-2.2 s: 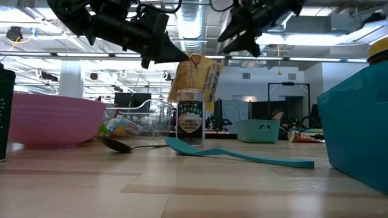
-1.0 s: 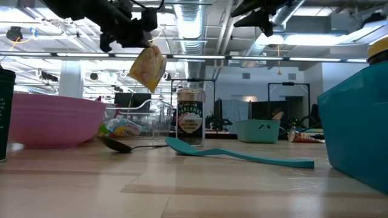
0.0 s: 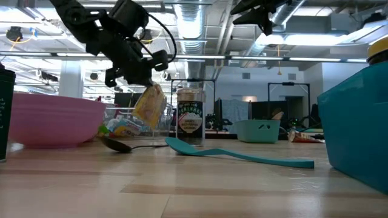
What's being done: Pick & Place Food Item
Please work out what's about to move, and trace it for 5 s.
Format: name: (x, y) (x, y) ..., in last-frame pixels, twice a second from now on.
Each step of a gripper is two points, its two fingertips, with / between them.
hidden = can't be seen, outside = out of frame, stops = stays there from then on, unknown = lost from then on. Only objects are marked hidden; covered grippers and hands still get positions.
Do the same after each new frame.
yellow snack bag: (150, 106) (155, 111) (159, 116) stops
robot's left gripper: (153, 84)/(153, 84) (156, 94)/(157, 94) (163, 97)/(164, 97) (165, 98)/(166, 98) (163, 100)/(170, 97) (163, 99)/(170, 95) (161, 82)/(168, 78) (169, 61)/(173, 55) (171, 40)/(173, 33) stops
robot's right gripper: (231, 15)/(233, 23) (231, 15)/(233, 23) (232, 15)/(234, 24) (232, 17)/(234, 25) (232, 17)/(234, 25) (232, 17)/(234, 25) (232, 17)/(234, 25) (233, 19)/(235, 27) (236, 23)/(238, 30) (246, 41)/(249, 48) (269, 65)/(274, 68)

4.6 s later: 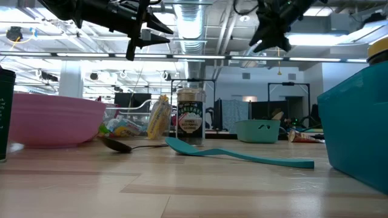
robot's left gripper: (171, 40)/(173, 33) (171, 40)/(173, 33) (172, 37)/(175, 30) (176, 24)/(177, 18) (175, 25)/(177, 19) (174, 28)/(178, 15) (174, 31)/(179, 11) (175, 56)/(181, 41) (181, 79)/(187, 68) (183, 91)/(191, 80) (184, 96)/(192, 88)
robot's right gripper: (250, 46)/(253, 52) (274, 69)/(280, 71) (283, 73)/(288, 74) (281, 72)/(287, 74) (277, 70)/(282, 72) (274, 68)/(280, 71) stops

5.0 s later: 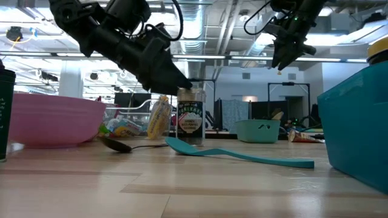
glass seasoning jar with black label: (190, 117) (190, 117) (190, 117) (190, 117) (190, 117) (190, 117) (191, 117) (192, 116) (193, 115) (193, 77) (192, 40)
robot's left gripper: (184, 96)/(192, 88) (192, 108)/(201, 102) (191, 111)/(199, 107) (191, 127)/(200, 126) (193, 130)/(202, 129) (193, 130)/(203, 128) (193, 130)/(202, 129) (193, 130)/(201, 129) (194, 129)/(202, 127) (200, 100)/(207, 91) (196, 48)/(202, 31)
robot's right gripper: (273, 68)/(279, 70) (273, 68)/(278, 70) (273, 68)/(278, 70) (273, 67)/(278, 70) (272, 67)/(278, 70) (271, 67)/(276, 69) (270, 66)/(275, 68) (268, 65)/(274, 67) (268, 65)/(274, 67) (266, 62)/(270, 66) (251, 45)/(254, 50)

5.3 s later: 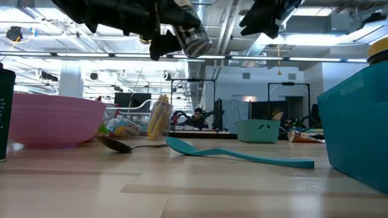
glass seasoning jar with black label: (190, 27) (193, 43) (199, 50) (209, 45) (219, 40) (226, 38) (225, 41) (225, 42) (224, 43) stops
robot's left gripper: (196, 44)/(200, 24) (197, 61)/(201, 39) (205, 69)/(209, 46) (225, 68)/(230, 43) (232, 54)/(237, 28) (232, 55)/(237, 28) (229, 60)/(235, 34) (229, 60)/(235, 34) (229, 60)/(235, 33) (228, 63)/(234, 36) (228, 63)/(234, 37)
robot's right gripper: (241, 28)/(242, 35) (240, 40)/(240, 49) (236, 33)/(236, 42) (236, 23)/(236, 43) (237, 7)/(233, 39) (224, 16)/(221, 49) (218, 11)/(216, 45) (217, 15)/(216, 45) (218, 16)/(217, 45) (212, 24)/(212, 52) (213, 25)/(213, 51)

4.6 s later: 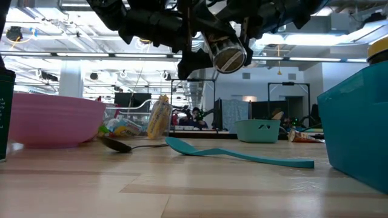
glass seasoning jar with black label: (224, 44) (223, 45) (226, 47) (239, 41) (269, 14) hidden hidden hidden hidden hidden hidden
robot's left gripper: (228, 62)/(234, 36) (228, 63)/(234, 37) (228, 63)/(234, 33) (221, 74)/(228, 36) (223, 61)/(229, 22) (226, 48)/(231, 10) stops
robot's right gripper: (211, 24)/(211, 52) (213, 26)/(213, 51) (214, 28)/(214, 52) (225, 25)/(225, 49) outside/(252, 16) outside outside outside outside outside outside

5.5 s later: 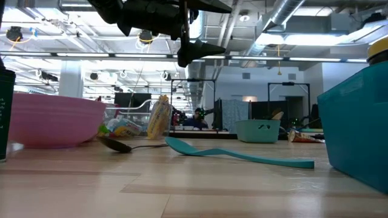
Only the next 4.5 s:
dark jar with yellow lid: (383, 82) (383, 82) (383, 82) (383, 82) (382, 83) (380, 85) (377, 86) stops

